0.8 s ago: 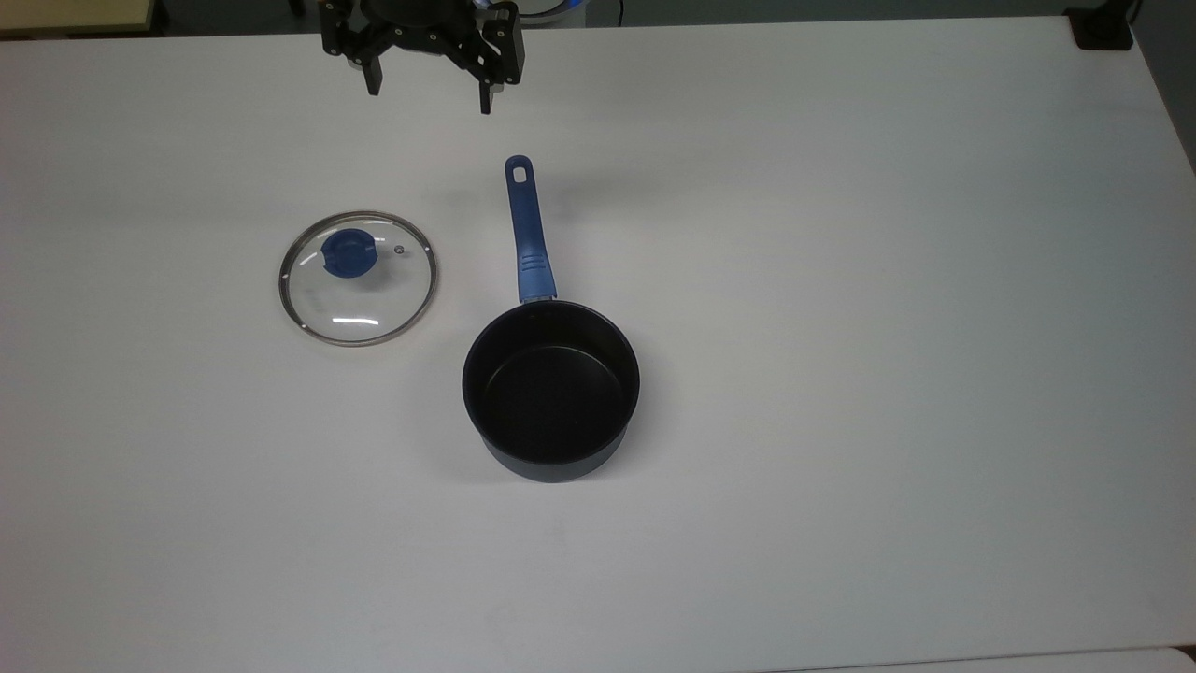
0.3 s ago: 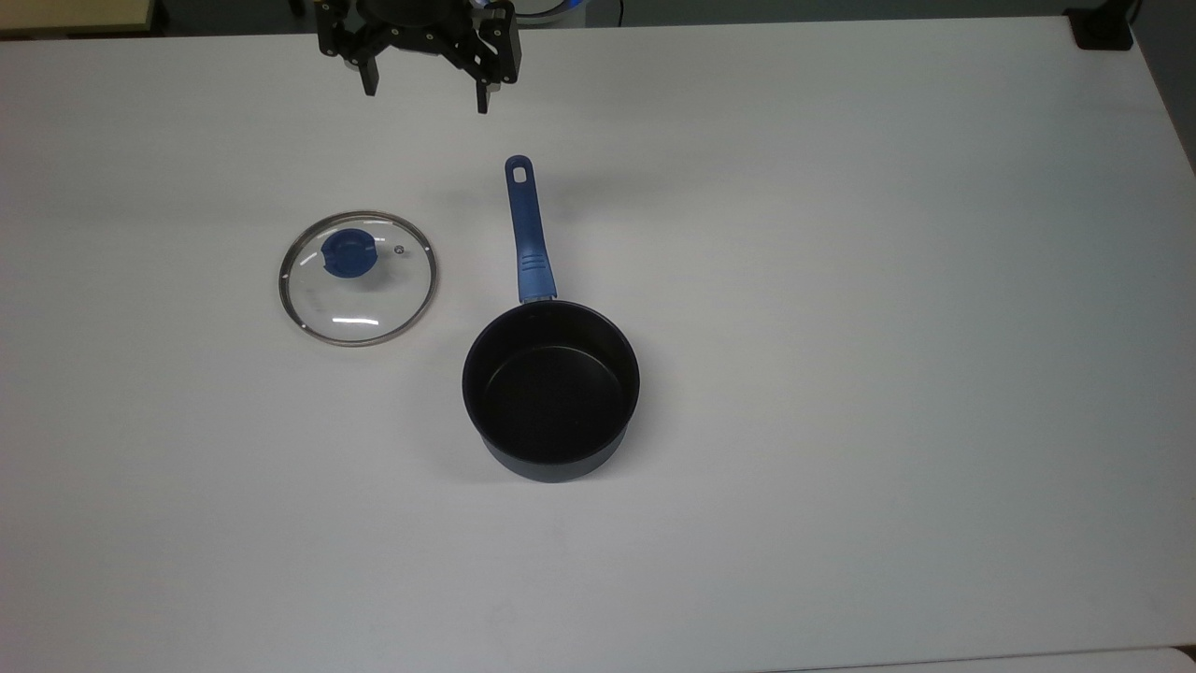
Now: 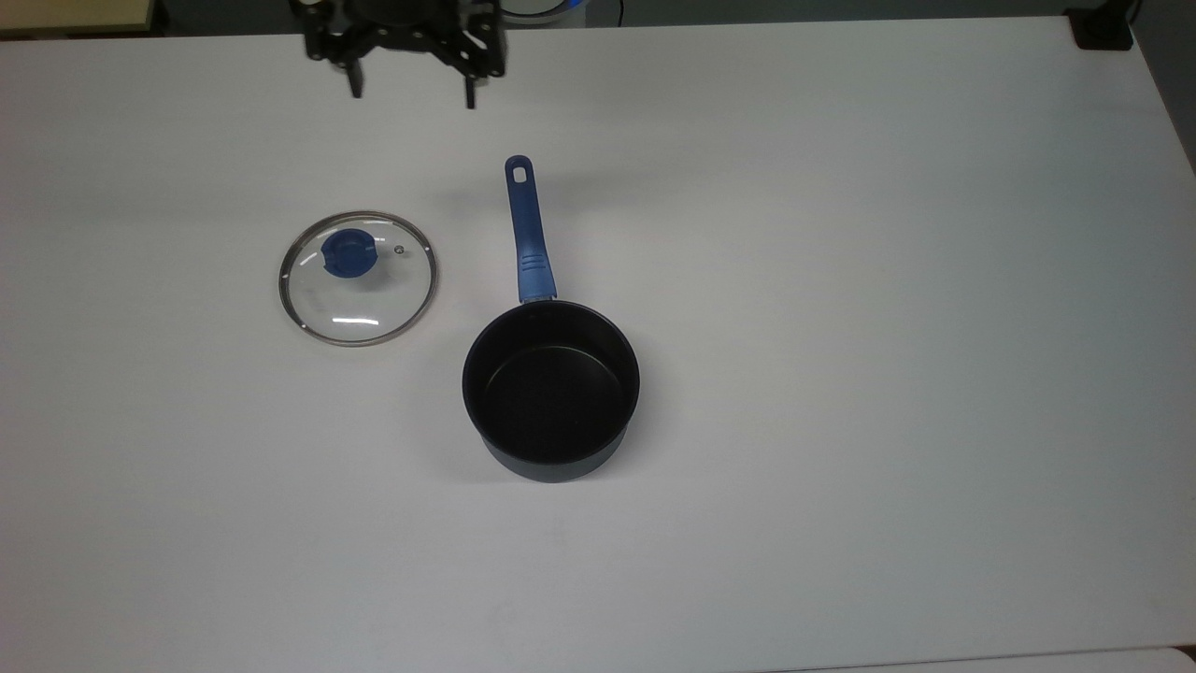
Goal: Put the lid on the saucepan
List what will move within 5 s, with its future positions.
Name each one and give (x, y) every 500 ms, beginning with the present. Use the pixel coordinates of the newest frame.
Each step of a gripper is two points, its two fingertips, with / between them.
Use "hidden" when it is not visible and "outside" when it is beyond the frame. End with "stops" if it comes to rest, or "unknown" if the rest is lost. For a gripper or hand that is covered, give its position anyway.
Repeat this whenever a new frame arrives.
glass lid with blue knob: (357, 277) (357, 277) (357, 277) (357, 277) (357, 277) (357, 277) (357, 277) (344, 278) (348, 279) (474, 296) (561, 337)
gripper: (363, 90)/(466, 99) (260, 111)/(357, 91) (266, 192)/(352, 172) (278, 236)/(359, 217) (293, 251)/(375, 238) (308, 263)/(388, 248) (324, 267)/(384, 256) (325, 267)/(376, 258) (298, 263)/(354, 258) (439, 266)/(501, 265) (546, 323)/(607, 322)

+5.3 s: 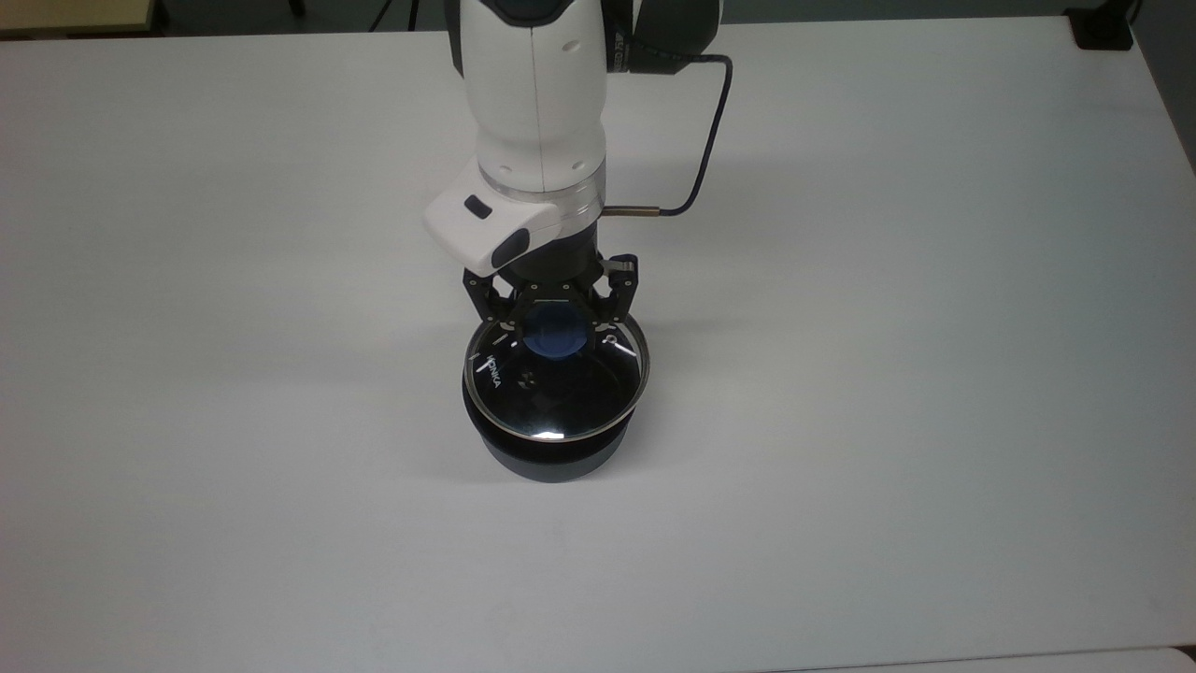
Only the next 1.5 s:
gripper: (528, 340)/(589, 340) (521, 349)/(581, 350) (487, 343)/(584, 346) (411, 203)/(512, 214)

